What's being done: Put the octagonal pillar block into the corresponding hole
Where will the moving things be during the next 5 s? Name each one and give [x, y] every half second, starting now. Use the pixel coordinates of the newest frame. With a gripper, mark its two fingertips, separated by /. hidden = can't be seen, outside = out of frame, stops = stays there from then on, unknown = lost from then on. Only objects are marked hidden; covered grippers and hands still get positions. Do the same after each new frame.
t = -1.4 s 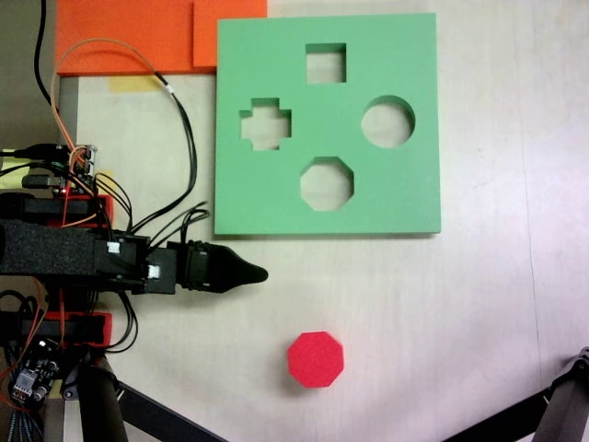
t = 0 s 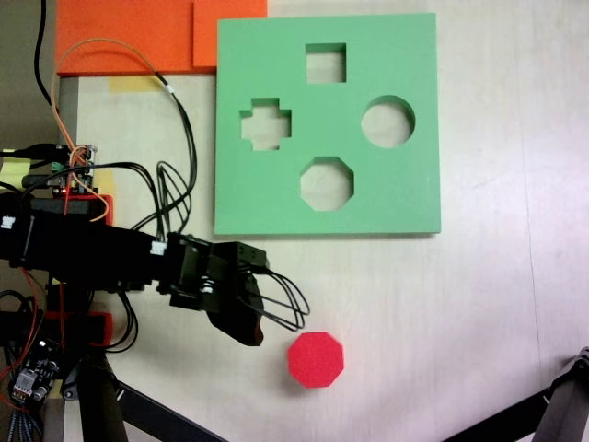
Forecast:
red octagonal block: [316, 360] [316, 360] [316, 360] [316, 360] [315, 356] [303, 327] [311, 214] [328, 181] [329, 172] stops
gripper: [264, 338]/[265, 283] [313, 369]/[308, 308] [306, 397]/[304, 336] [313, 405]/[308, 345] [315, 395]/[308, 341] [297, 361]/[290, 308] [297, 240]/[294, 189] [316, 212]/[317, 162] [317, 195]/[318, 147] [312, 196]/[313, 147] [311, 199]/[312, 150]

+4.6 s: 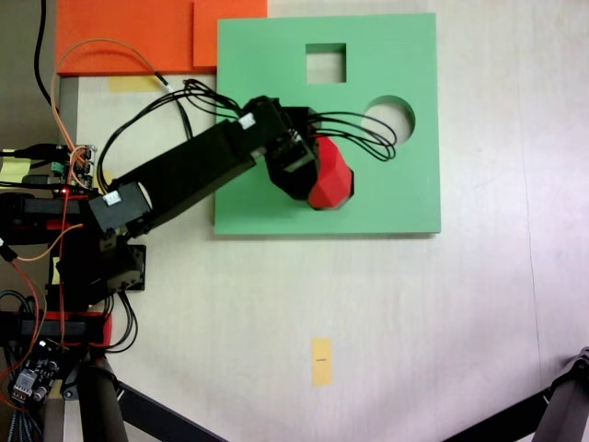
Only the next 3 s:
gripper: [311, 198]/[312, 149] [314, 200]/[313, 152] [320, 211]/[318, 159] [323, 205]/[312, 146] [343, 243]/[296, 225] [297, 266]/[273, 265] [270, 270]/[247, 268]

